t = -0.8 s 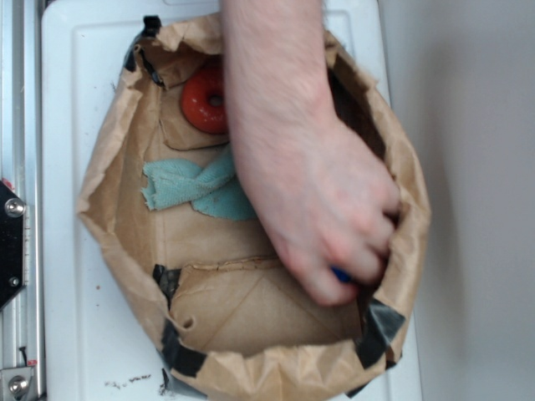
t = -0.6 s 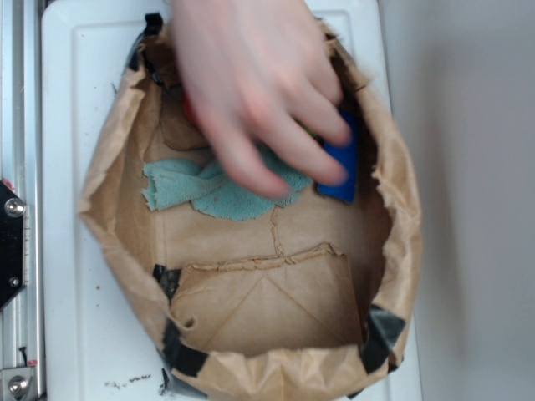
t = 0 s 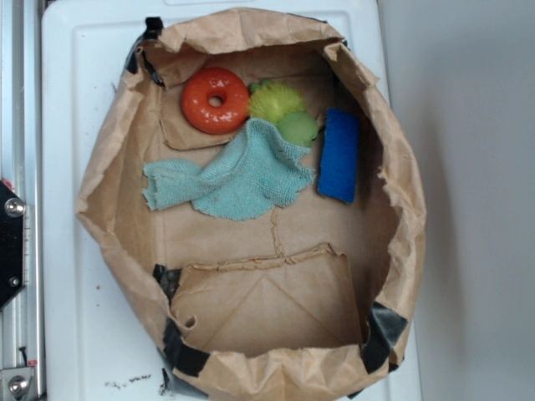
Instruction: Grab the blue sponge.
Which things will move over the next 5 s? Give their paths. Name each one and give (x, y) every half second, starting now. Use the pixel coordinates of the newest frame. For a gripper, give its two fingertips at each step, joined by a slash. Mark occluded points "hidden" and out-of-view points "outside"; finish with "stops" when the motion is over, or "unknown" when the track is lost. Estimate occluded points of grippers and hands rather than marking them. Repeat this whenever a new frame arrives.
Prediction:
black robot gripper: outside outside (237, 185)/(286, 174) (267, 226)/(289, 181) (298, 270)/(293, 194) (313, 271)/(286, 199) (326, 268)/(280, 199) (329, 279)/(273, 213) (344, 271)/(283, 204) (367, 258)/(303, 194) (378, 249)/(314, 188)

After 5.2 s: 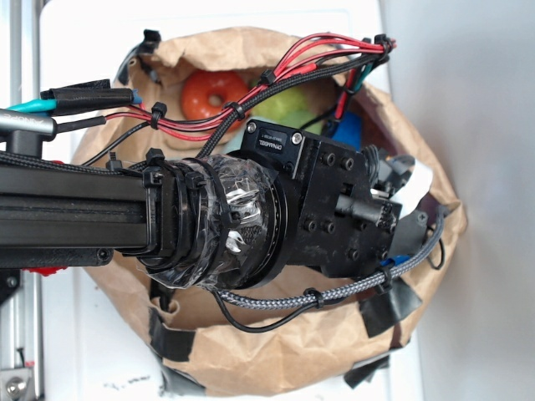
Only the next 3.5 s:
blue sponge: (339, 155) hidden hidden hidden hidden (337, 154) (330, 148) hidden
teal cloth: (232, 175) (232, 175) (232, 175) (232, 175) hidden hidden (221, 184) (221, 184)
black robot gripper: (380, 246)/(318, 185) (369, 235)/(305, 172) (358, 224)/(293, 159) (379, 214)/(311, 152) (378, 217)/(311, 155) (360, 219)/(294, 157) (343, 219)/(278, 155) (321, 224)/(250, 154)

